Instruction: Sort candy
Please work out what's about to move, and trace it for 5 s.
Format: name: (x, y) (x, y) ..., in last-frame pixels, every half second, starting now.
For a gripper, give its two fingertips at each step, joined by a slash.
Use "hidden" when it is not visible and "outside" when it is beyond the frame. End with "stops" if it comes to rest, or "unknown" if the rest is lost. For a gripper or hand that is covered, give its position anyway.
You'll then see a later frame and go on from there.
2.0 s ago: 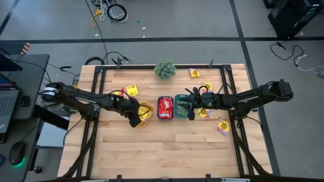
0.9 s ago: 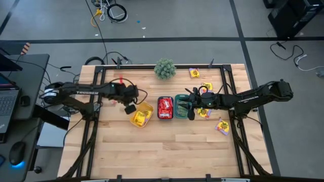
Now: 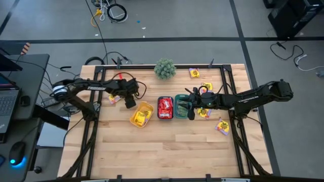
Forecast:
small yellow candy packet: (132, 90) (134, 92) (135, 95) (136, 99) (137, 101) (137, 100) (137, 99) (138, 102) (143, 113) stops
robot's left gripper: (130, 93)/(132, 97) (131, 93)/(131, 93) (131, 88)/(131, 88) (132, 98)/(132, 100) (134, 100)/(135, 105) (135, 101)/(135, 104) (131, 97)/(131, 97) (137, 108)/(137, 108) (140, 115)/(140, 115) (142, 113)/(140, 116) (133, 124)/(133, 125)

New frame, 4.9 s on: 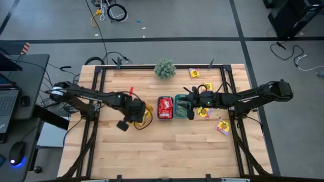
yellow plastic container: (142, 114) (143, 113) (144, 111) (144, 108) (145, 108) (145, 108) (148, 107) stops
small yellow candy packet: (144, 113) (144, 112) (144, 111) hidden hidden (145, 107) stops
robot's left gripper: (136, 118)/(135, 120) (136, 129)/(136, 129) (142, 125)/(142, 125) (146, 120)/(146, 120) (136, 106)/(136, 106) (135, 109)/(135, 109) (140, 109)/(140, 109) (124, 101)/(124, 101) (115, 101)/(117, 104) (114, 98)/(116, 101) (121, 95)/(121, 96)

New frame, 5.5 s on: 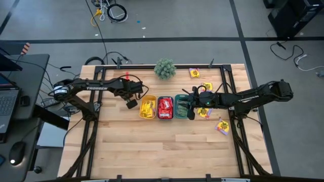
yellow Sour Patch candy packet: hidden (138, 92) (142, 95) (146, 100) (148, 103) stops
robot's left gripper: (128, 94)/(128, 94) (131, 93)/(131, 93) (138, 89)/(138, 89) (145, 102)/(145, 102) (145, 107)/(145, 107) (149, 105)/(149, 106) (155, 103)/(155, 103) (157, 98)/(157, 98) (156, 94)/(156, 94) stops
robot's right gripper: (179, 104)/(179, 100) (179, 104)/(179, 100) (179, 104)/(179, 101) (179, 104)/(179, 101) (179, 104)/(179, 101) (179, 104)/(179, 101) (179, 103)/(180, 99) (185, 93)/(186, 91) (193, 80)/(197, 77) (192, 76)/(196, 73) (192, 75)/(192, 75)

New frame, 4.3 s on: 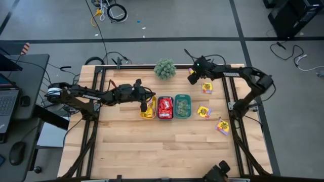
yellow Sour Patch candy packet: (194, 73) (194, 74) (185, 81) (174, 94) (170, 99) (170, 101) (166, 101) (160, 102) (154, 102) (148, 103) (148, 103)
robot's left gripper: (156, 93)/(156, 93) (155, 93)/(155, 93) (156, 92)/(156, 94) (161, 94)/(161, 99) (165, 94)/(165, 98) (166, 99)/(165, 101) (162, 98)/(162, 98) (149, 100)/(149, 100) (143, 107)/(143, 107) (145, 112)/(145, 115) (144, 111)/(144, 115)
robot's right gripper: (193, 75)/(197, 72) (193, 75)/(194, 74) (185, 81)/(185, 81) (176, 94)/(176, 94) (173, 100)/(173, 100) (172, 100)/(172, 100) (174, 99)/(174, 96) (176, 97)/(178, 91) stops

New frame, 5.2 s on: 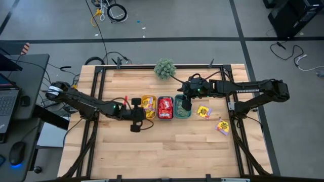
yellow Sour Patch candy packet: hidden hidden hidden (207, 88) hidden (207, 88) (205, 87) (200, 85) (196, 84) (189, 84) (181, 85)
robot's left gripper: (146, 114)/(146, 115) (146, 112)/(146, 112) (147, 110)/(147, 110) (149, 110)/(149, 110) (148, 109)/(148, 109) (148, 108)/(148, 108) (148, 108)/(148, 108) (148, 108)/(148, 108) (148, 101)/(148, 102) (155, 93)/(157, 99) (164, 84)/(167, 91)
robot's right gripper: (176, 97)/(178, 91) (177, 95)/(177, 95) (177, 95)/(177, 94) (177, 96)/(177, 96) (185, 100)/(185, 99) (205, 93)/(209, 90) (208, 91)/(213, 90) (210, 92)/(211, 91) (202, 88)/(202, 88) (192, 85)/(192, 85) (187, 87)/(187, 87)

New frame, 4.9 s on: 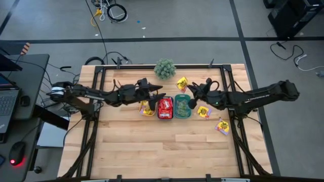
yellow Sour Patch candy packet: (182, 84) (178, 87) (178, 88) (178, 88) (169, 86) (161, 91) (152, 98) (150, 102) stops
robot's left gripper: (162, 87)/(165, 93) (169, 83)/(172, 90) (172, 85)/(173, 90) (173, 88)/(173, 88) (166, 86)/(166, 86) (151, 92)/(151, 92) (145, 99)/(145, 99) (145, 105)/(145, 105) (145, 104)/(147, 107) (140, 102)/(143, 106) (147, 105)/(147, 106)
robot's right gripper: (188, 86)/(188, 86) (184, 89)/(184, 89) (183, 90)/(183, 90) (182, 91)/(183, 90) (182, 92)/(185, 87) stops

